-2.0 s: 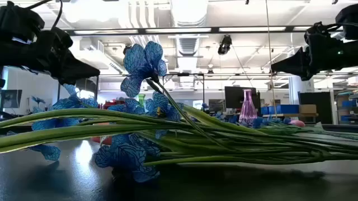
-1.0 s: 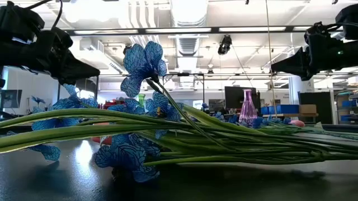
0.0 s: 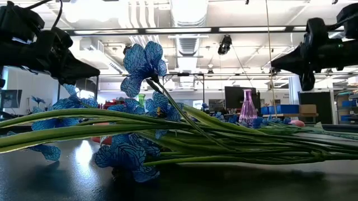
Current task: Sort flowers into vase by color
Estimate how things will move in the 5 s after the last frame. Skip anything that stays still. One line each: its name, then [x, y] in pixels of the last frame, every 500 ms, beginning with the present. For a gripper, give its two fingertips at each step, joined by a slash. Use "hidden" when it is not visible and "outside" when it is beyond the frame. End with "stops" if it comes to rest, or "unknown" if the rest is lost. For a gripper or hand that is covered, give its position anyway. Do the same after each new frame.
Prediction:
small blue flower bouquet: [284, 126] [284, 126] [284, 126] [284, 126] [284, 126] [283, 126] [277, 124] [253, 108] [219, 76] [211, 77] [220, 102]
robot's right gripper: [272, 70]/[272, 70] [271, 70]/[271, 70] [296, 95]/[300, 100] [297, 98]/[313, 107] [296, 119]/[313, 125] [295, 133]/[310, 136] [300, 136]/[306, 137] [262, 106]/[264, 107] [214, 47]/[215, 48] [222, 68]/[223, 69] [243, 93]/[246, 95]

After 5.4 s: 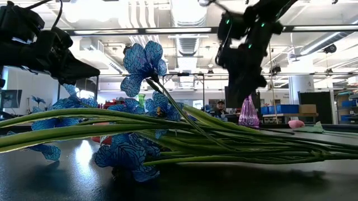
small blue flower bouquet: [228, 122] [220, 116] [211, 109] [213, 88] [222, 57] [227, 40] [229, 45] [231, 50] [236, 59] [240, 68] [244, 68]
robot's right gripper: [232, 99]/[239, 105] [226, 130]/[234, 132] [228, 130]/[229, 131] [209, 63]/[210, 64] [222, 40]/[222, 40] [228, 54]/[228, 54] [231, 60]/[231, 60] [231, 65]/[234, 65] [238, 71]/[240, 71] [240, 69]/[246, 69] [247, 53]/[254, 55]

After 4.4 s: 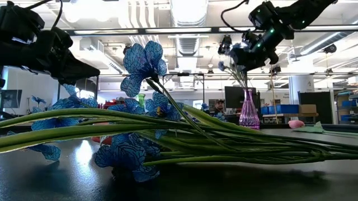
small blue flower bouquet: [240, 68] [242, 69] [249, 66] [254, 64] stops
small blue flower bouquet: [214, 117] [214, 117] [214, 117] [214, 117] [214, 117] [214, 117] [214, 117] [214, 117] [213, 117] [212, 117] [195, 101]
robot's left gripper: [98, 75]/[98, 75] [98, 75]/[98, 75] [98, 75]/[98, 75] [102, 59]/[102, 59] [101, 53]/[101, 53] [98, 50]/[98, 50] [102, 48]/[102, 48] [103, 50]/[103, 50] [103, 51]/[103, 51] [103, 54]/[103, 54] [104, 55]/[104, 55]
robot's right gripper: [238, 71]/[244, 71] [247, 58]/[254, 59] [247, 25]/[252, 29] outside/[246, 1] outside outside [186, 54]/[186, 55] [187, 101]/[195, 102] [199, 116]/[211, 116] [201, 133]/[212, 133] [194, 116]/[195, 117]

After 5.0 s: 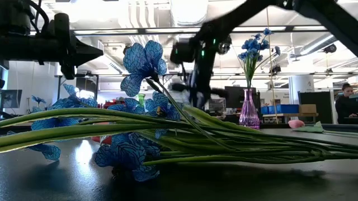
small blue flower bouquet: [195, 101] [186, 28] [219, 0] [209, 0] hidden [218, 0] [217, 0] [217, 0] [218, 2] [218, 10] [219, 19]
robot's left gripper: [104, 55]/[104, 55] [104, 56]/[104, 56] [105, 41]/[105, 41] outside outside outside outside outside outside [218, 7]/[218, 7] [227, 32]/[227, 32]
robot's right gripper: [194, 116]/[195, 117] [196, 37]/[197, 37] outside outside outside outside outside outside outside outside outside

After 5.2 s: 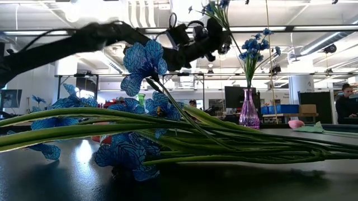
small blue flower bouquet: [219, 22] [224, 32] [229, 43] [233, 50] [236, 52] [239, 55] [241, 60] [241, 67] [240, 68] stops
robot's left gripper: [231, 32]/[231, 32] [236, 53]/[236, 53] [240, 62]/[240, 62] [241, 66]/[241, 66] [244, 69]/[244, 69] [243, 66]/[245, 64] [243, 70]/[243, 69] [243, 71]/[245, 68] [242, 67]/[245, 62] [232, 82]/[235, 77] [219, 61]/[220, 57]

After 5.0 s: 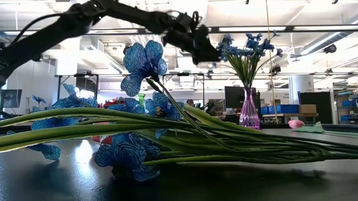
large blue iris bunch with long leaves: [165, 128] [165, 128] [165, 128] [165, 128] [165, 128] [165, 128] [165, 128] [165, 128] [165, 128] [163, 125] [156, 115]
robot's left gripper: [219, 61]/[220, 57] [213, 62]/[214, 59] [212, 80]/[214, 77] [189, 62]/[191, 57] [171, 70]/[173, 69] [135, 61]/[135, 61] [126, 55]/[126, 55] [117, 52]/[117, 52] [118, 55]/[118, 55] stops
robot's right gripper: outside outside outside outside outside outside outside [257, 5]/[254, 27] [304, 58]/[280, 91] [262, 158]/[248, 151] [198, 63]/[198, 64]

